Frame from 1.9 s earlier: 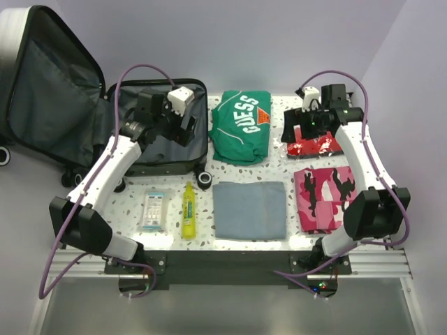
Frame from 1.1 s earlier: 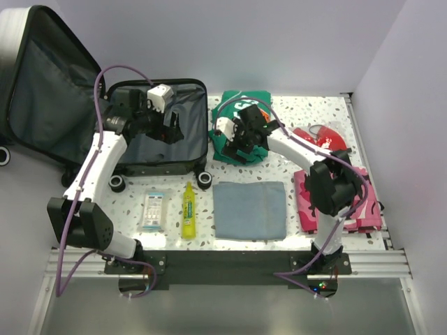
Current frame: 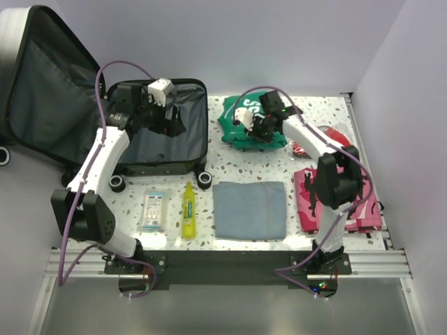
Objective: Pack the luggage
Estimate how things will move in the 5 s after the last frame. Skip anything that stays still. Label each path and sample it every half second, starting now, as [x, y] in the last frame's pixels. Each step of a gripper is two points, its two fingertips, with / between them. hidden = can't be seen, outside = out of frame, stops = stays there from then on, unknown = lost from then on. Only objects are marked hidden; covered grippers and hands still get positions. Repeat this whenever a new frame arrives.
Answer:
green GUESS shirt: [251, 122] [274, 156] [278, 175] [278, 177] [278, 178] [273, 161] [234, 120] [194, 124] [165, 134] [163, 138] [162, 134]
red garment in clear plastic bag: [321, 142] [330, 146] stops
robot's left gripper: [167, 122]/[186, 129] [205, 112]/[222, 119] [242, 128]/[257, 137] [254, 147]/[267, 157] [264, 156]/[265, 158] [264, 143]/[265, 144] [223, 98]/[224, 99] [152, 112]/[154, 112] [131, 133]/[133, 133] [132, 140]/[133, 140] [129, 126]/[131, 127]
robot's right gripper: [257, 140]/[257, 140] [280, 171]/[280, 170] [293, 204]/[292, 203] [293, 208]/[293, 207] [292, 207]/[291, 207] [288, 184]/[288, 183] [267, 144]/[267, 144] [209, 120]/[208, 119] [185, 126]/[184, 125] [184, 130]/[184, 129] [186, 130]/[185, 129]

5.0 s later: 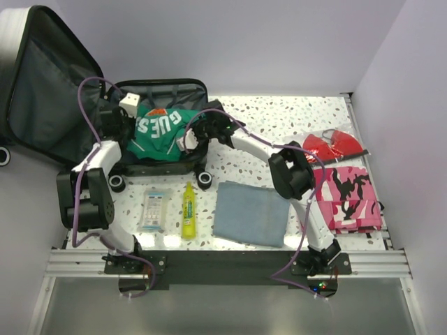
green GUESS shirt: [162, 134] [161, 134] [159, 116] [162, 114] [160, 118] stops
robot's left gripper: [129, 126]/[131, 127] [131, 129]/[132, 130] [128, 109]/[130, 109] [130, 115]/[134, 115] [113, 107]/[136, 109] [108, 92]/[132, 95] [149, 99]/[166, 106] [169, 114]/[185, 120] [146, 77]/[166, 88] [193, 161]/[199, 185] [227, 204]/[222, 224]
robot's right gripper: [186, 130]/[185, 129] [186, 128]/[185, 127] [183, 113]/[182, 112] [184, 106]/[182, 98] [193, 110]/[189, 94] [190, 113]/[187, 91] [196, 91]/[205, 73] [212, 108]/[224, 94] [223, 120]/[238, 105] [270, 162]/[281, 149] [279, 187]/[289, 180]

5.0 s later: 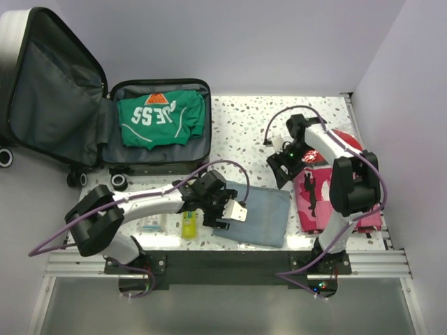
folded blue-grey cloth: [251, 214] [259, 208] [259, 201] [259, 200] [257, 196] [251, 185] [249, 182] [249, 181] [249, 182] [251, 172] [253, 147]
robot's left gripper: [228, 204]/[222, 224] [234, 194]/[231, 211] [235, 183]/[230, 205] [231, 198]/[222, 216] [232, 201]/[225, 212] [232, 197]/[226, 211] [230, 194]/[225, 210] [233, 198]/[230, 215] [234, 199]/[232, 211] [236, 195]/[236, 196] [239, 131]/[239, 133]
robot's right gripper: [279, 188]/[289, 180] [279, 178]/[286, 173] [270, 154]/[279, 149] [281, 203]/[287, 194] [283, 198]/[286, 194] [271, 169]/[275, 164] [282, 180]/[285, 163] [278, 204]/[275, 187] [277, 203]/[274, 196] [278, 188]/[278, 188] [282, 125]/[282, 125]

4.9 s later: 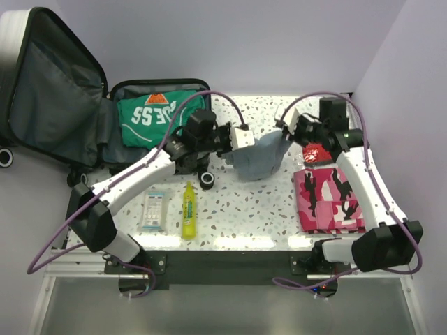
folded blue-grey cloth: [257, 156] [229, 90] [176, 77] [156, 79] [151, 106] [145, 115] [146, 127] [148, 136] [147, 130] [147, 123] [147, 122]
robot's left gripper: [241, 140]/[241, 141] [208, 74]/[208, 75] [155, 51]/[156, 52] [133, 52]/[134, 52] [122, 101]/[123, 101] [113, 83]/[114, 83] [121, 111]/[122, 112] [121, 117]/[122, 118] [123, 101]/[123, 102] [102, 90]/[118, 95] [132, 83]/[154, 97]
robot's right gripper: [283, 133]/[283, 133] [257, 71]/[257, 71] [202, 63]/[203, 62] [175, 74]/[175, 74] [164, 113]/[164, 113] [165, 91]/[165, 91] [170, 122]/[170, 121] [167, 120]/[167, 119] [165, 107]/[165, 106] [182, 108]/[193, 91] [215, 87]/[234, 66]

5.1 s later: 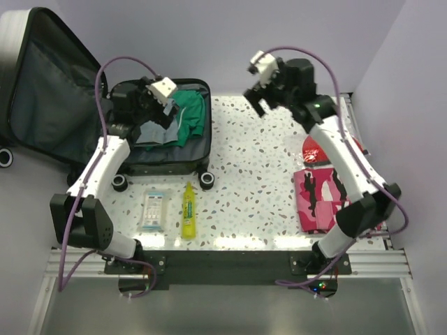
pink camouflage pants: [337, 200] [335, 199] [331, 199] [293, 191] [271, 185] [268, 184] [268, 184] [268, 184] [262, 168] [244, 124] [170, 100]
robot's left gripper: [157, 94]/[176, 111] [183, 127]/[198, 144] [178, 126]/[194, 143] [176, 129]/[193, 145] [196, 142]/[211, 158] [223, 176]/[239, 187] [225, 178]/[244, 186] [231, 178]/[248, 185] [241, 175]/[241, 175] [215, 123]/[215, 123] [134, 101]/[134, 101]
robot's right gripper: [251, 103]/[270, 82] [320, 194]/[331, 177] [313, 213]/[320, 201] [270, 200]/[278, 190] [253, 179]/[263, 168] [294, 179]/[313, 180] [289, 190]/[308, 194] [288, 191]/[298, 195] [291, 184]/[293, 185] [263, 129]/[266, 129] [188, 107]/[190, 106]

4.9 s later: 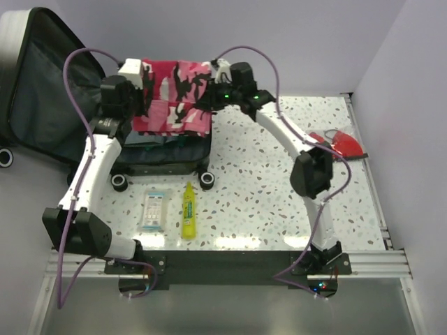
pink camouflage pants: [174, 98] [148, 114] stops
red garment in clear plastic bag: [330, 146] [330, 146] [330, 146] [330, 146] [330, 146] [330, 146] [330, 146] [330, 146] [316, 152] [300, 159] [286, 166]
robot's left gripper: [142, 99]/[142, 99] [115, 116]/[115, 116] [113, 112]/[113, 112] [105, 117]/[112, 116] [99, 101]/[121, 100] [139, 96]/[156, 99] [140, 99]/[158, 103] [134, 82]/[156, 88] [148, 96]/[169, 105] [148, 103]/[170, 112] [151, 112]/[172, 122]
robot's right gripper: [197, 105]/[199, 105] [169, 123]/[171, 123] [168, 117]/[170, 116] [164, 117]/[178, 111] [173, 109]/[189, 104] [200, 87]/[215, 83] [224, 103]/[241, 99] [248, 109]/[267, 104] [309, 136]/[330, 132] [301, 156]/[311, 152] [279, 166]/[289, 157]

